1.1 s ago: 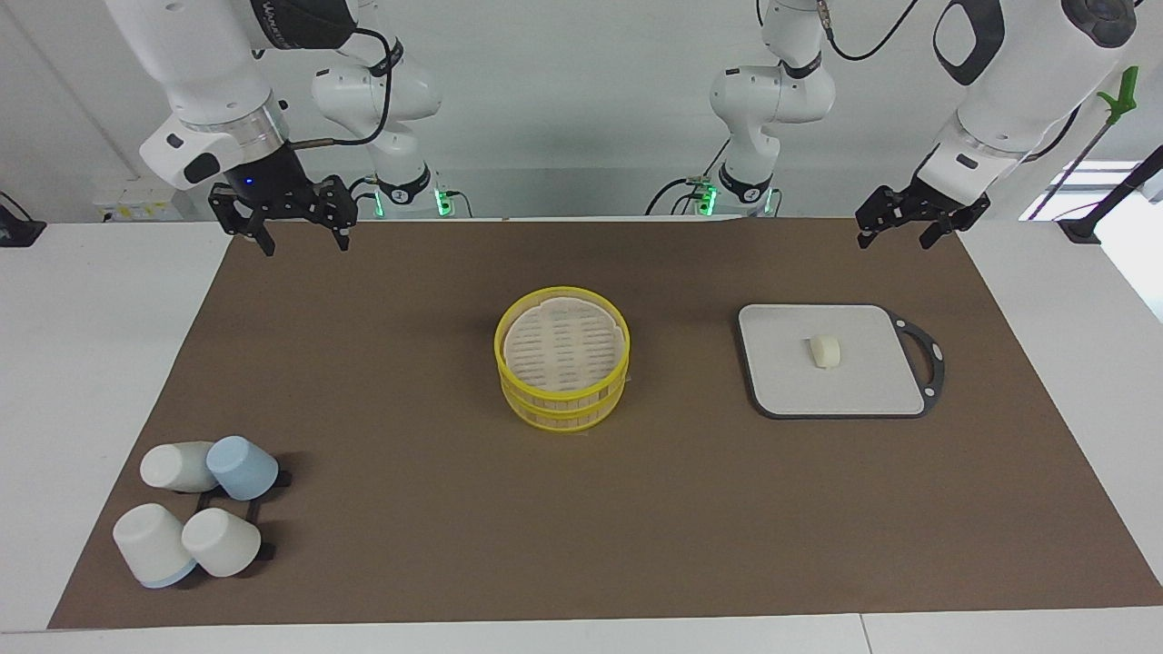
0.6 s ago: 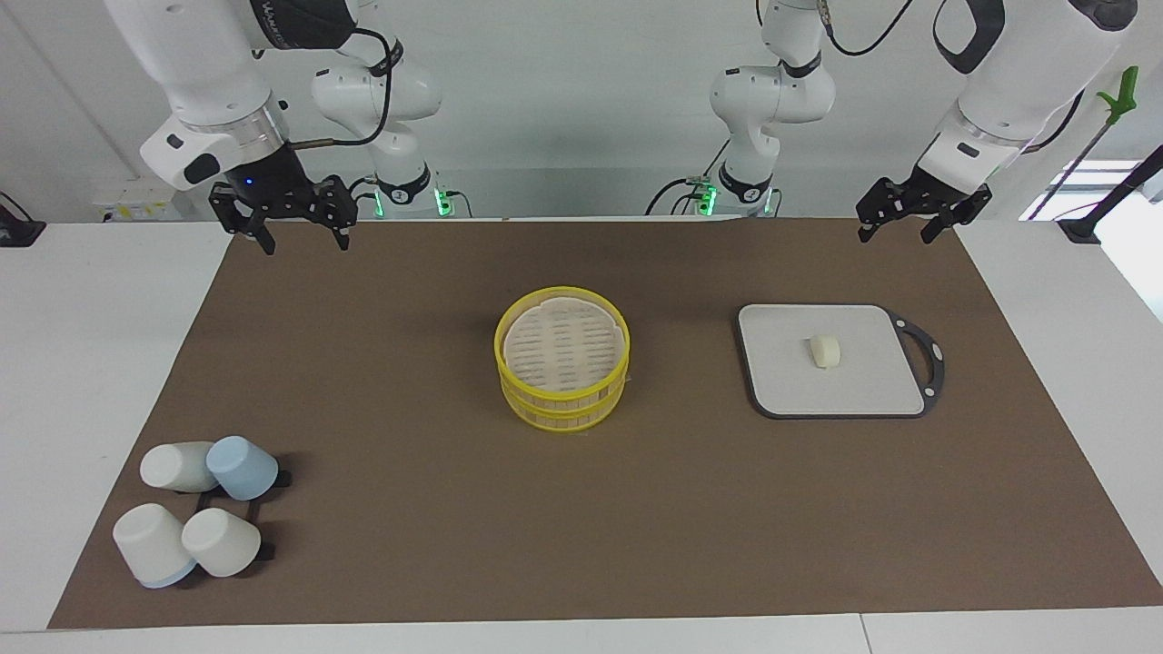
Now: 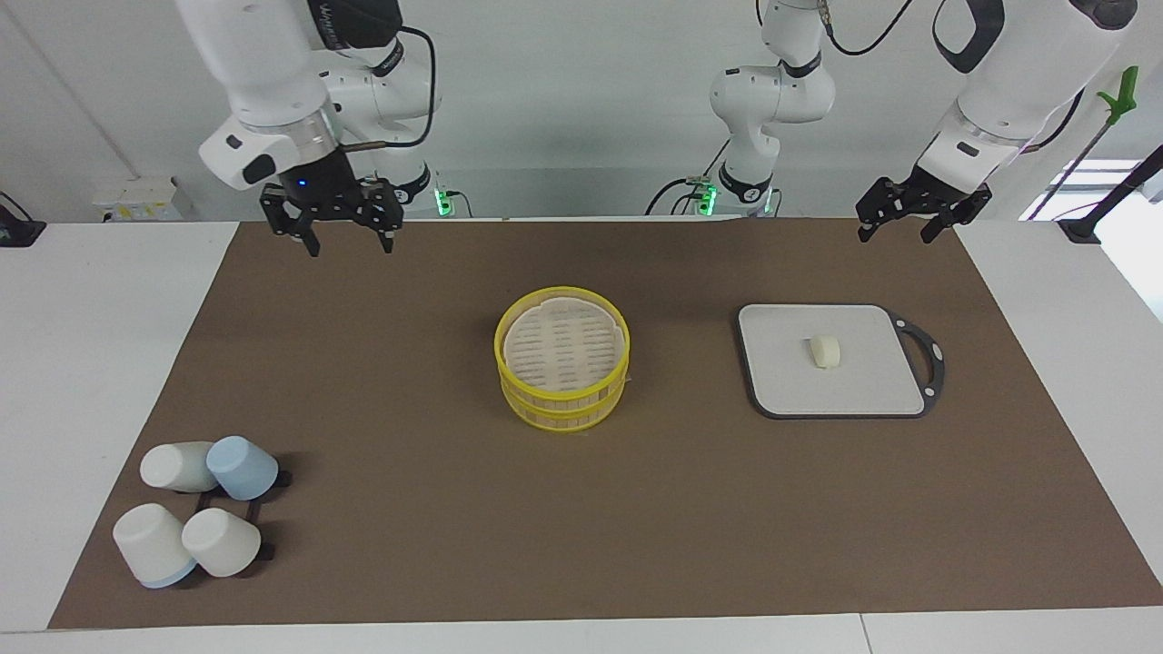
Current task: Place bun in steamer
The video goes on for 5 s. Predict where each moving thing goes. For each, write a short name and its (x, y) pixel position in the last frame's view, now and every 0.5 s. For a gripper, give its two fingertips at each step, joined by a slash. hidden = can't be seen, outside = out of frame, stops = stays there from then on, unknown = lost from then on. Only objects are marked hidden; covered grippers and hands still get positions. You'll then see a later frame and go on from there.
yellow-rimmed steamer lid: (563, 347) (563, 347) (563, 347) (563, 347) (563, 347) (562, 346) (539, 338) (460, 317) (314, 312) (264, 336) (243, 349)
small white bun: (825, 351) (825, 351) (825, 351) (825, 351) (825, 351) (826, 352) (827, 354) (814, 351) (698, 323) (599, 318) (565, 345)
robot's left gripper: (865, 239)/(924, 239) (853, 255)/(909, 256) (834, 285)/(886, 287) (821, 307)/(871, 308) (802, 343)/(849, 344) (802, 349)/(848, 352) (817, 353)/(837, 354) (815, 351)/(830, 352) (686, 323)/(699, 319) (563, 330)/(575, 327) (550, 351)/(568, 348)
robot's right gripper: (328, 254)/(395, 252) (522, 316)/(583, 319) (606, 317)/(661, 318) (604, 328)/(655, 327) (612, 337)/(634, 336) (613, 342)/(634, 341) (620, 334)/(624, 333) (537, 312)/(543, 312) (401, 299)/(407, 299) (345, 330)/(351, 330) (329, 333)/(335, 333)

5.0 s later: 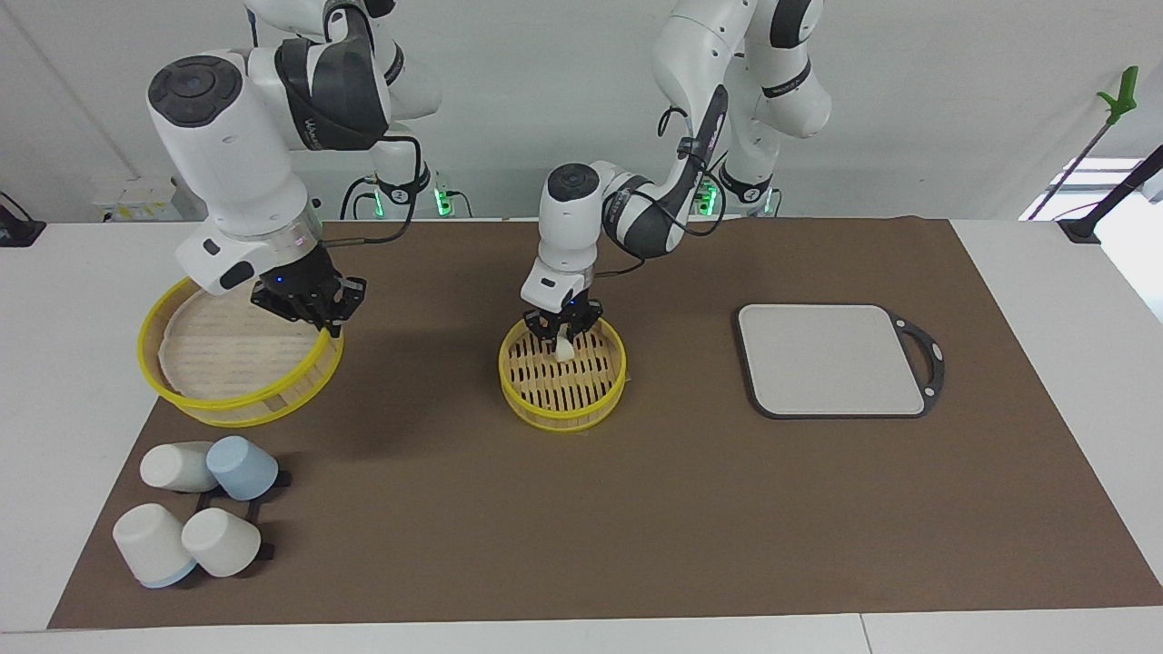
yellow-rimmed steamer lid: (242, 349) (262, 347) (405, 329) (529, 339) (549, 343) (556, 347) stops
robot's left gripper: (550, 351)/(567, 348) (560, 345)/(606, 332) (729, 296)/(775, 276) (820, 305)/(866, 287) (852, 299)/(902, 286) (864, 292)/(914, 281) (864, 259)/(918, 252) (863, 237)/(920, 233) (867, 231)/(924, 227) stops
robot's right gripper: (329, 333)/(335, 333) (349, 330)/(355, 330) (476, 308)/(482, 307) (594, 316)/(599, 315) (611, 326)/(616, 325) (622, 333)/(626, 332) (621, 334)/(628, 332) (599, 329)/(647, 318) (434, 310)/(498, 312) (291, 238)/(358, 237) (273, 223)/(341, 223)

